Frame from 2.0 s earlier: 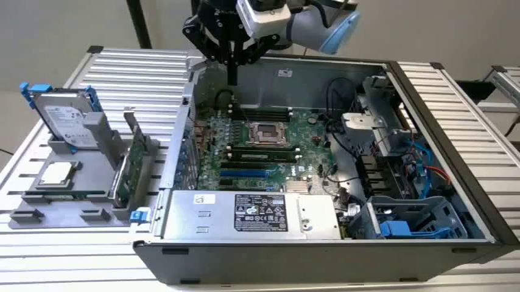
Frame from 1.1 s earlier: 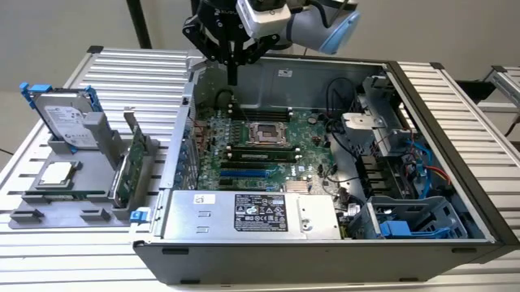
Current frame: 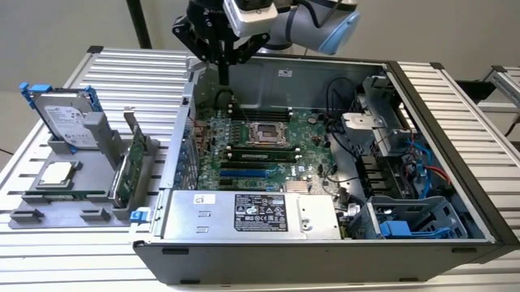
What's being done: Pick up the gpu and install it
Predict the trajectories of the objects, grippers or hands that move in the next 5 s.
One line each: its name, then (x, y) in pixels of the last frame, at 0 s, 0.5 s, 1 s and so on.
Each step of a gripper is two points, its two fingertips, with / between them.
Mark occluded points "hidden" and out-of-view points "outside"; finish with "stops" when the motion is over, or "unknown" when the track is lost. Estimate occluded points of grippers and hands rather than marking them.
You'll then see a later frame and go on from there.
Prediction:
gripper: (226, 83)/(226, 83) (222, 83)/(222, 83) (217, 83)/(217, 83) (213, 83)/(213, 83) (209, 82)/(209, 82) (208, 82)/(208, 82) (207, 82)/(207, 82) (204, 82)/(204, 82) (201, 82)/(201, 82) (197, 82)/(197, 82) (194, 82)/(194, 82)

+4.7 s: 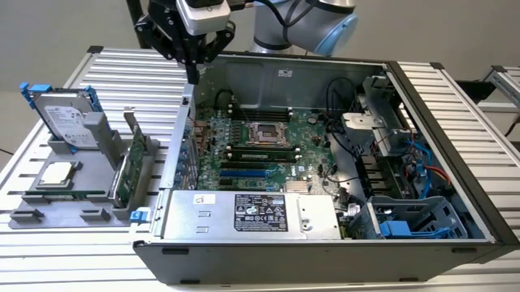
gripper: (196, 82)/(196, 82) (192, 82)/(192, 82) (188, 82)/(188, 82) (184, 82)/(184, 82) (180, 82)/(180, 82) (176, 81)/(176, 81) (172, 81)/(172, 81) (168, 81)/(168, 81) (165, 81)/(165, 81) (162, 81)/(162, 81) (158, 81)/(158, 81)

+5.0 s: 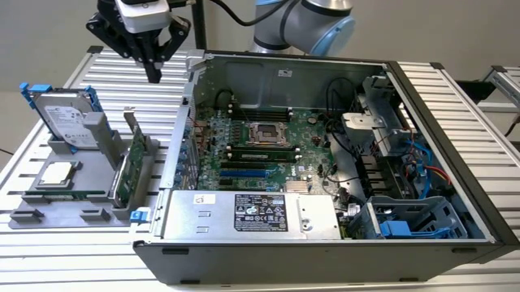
gripper: (158, 81)/(158, 81) (154, 81)/(154, 81) (150, 81)/(150, 81) (145, 81)/(145, 81) (141, 81)/(141, 81) (136, 80)/(136, 80) (131, 80)/(131, 80) (126, 80)/(126, 80) (121, 80)/(121, 80) (116, 80)/(116, 80) (112, 80)/(112, 80)

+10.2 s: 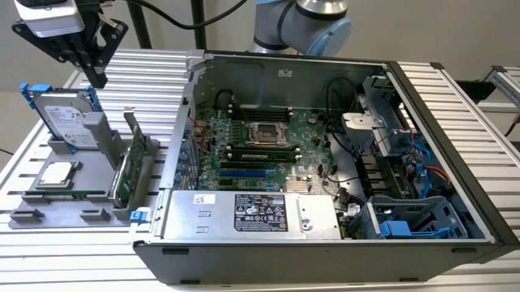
gripper: (103, 86)/(103, 86) (103, 87)/(103, 87) (104, 88)/(104, 88) (105, 90)/(105, 90) (105, 92)/(105, 92) (104, 94)/(104, 94) (104, 96)/(104, 96) (102, 99)/(102, 99) (101, 101)/(101, 101) (100, 103)/(100, 103) (99, 105)/(99, 105)

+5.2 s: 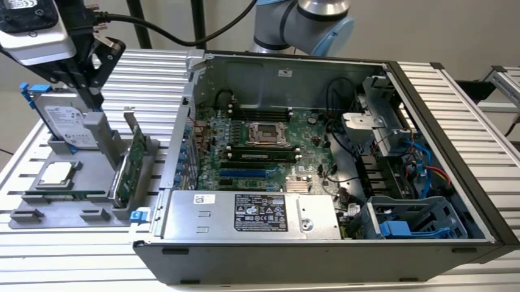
gripper: (99, 106)/(99, 106) (97, 108)/(97, 108) (97, 110)/(97, 110) (95, 113)/(95, 113) (94, 115)/(94, 115) (93, 117)/(93, 117) (93, 118)/(93, 118) (93, 118)/(93, 118) (93, 118)/(93, 118) (122, 112)/(54, 109) (122, 112)/(54, 109)

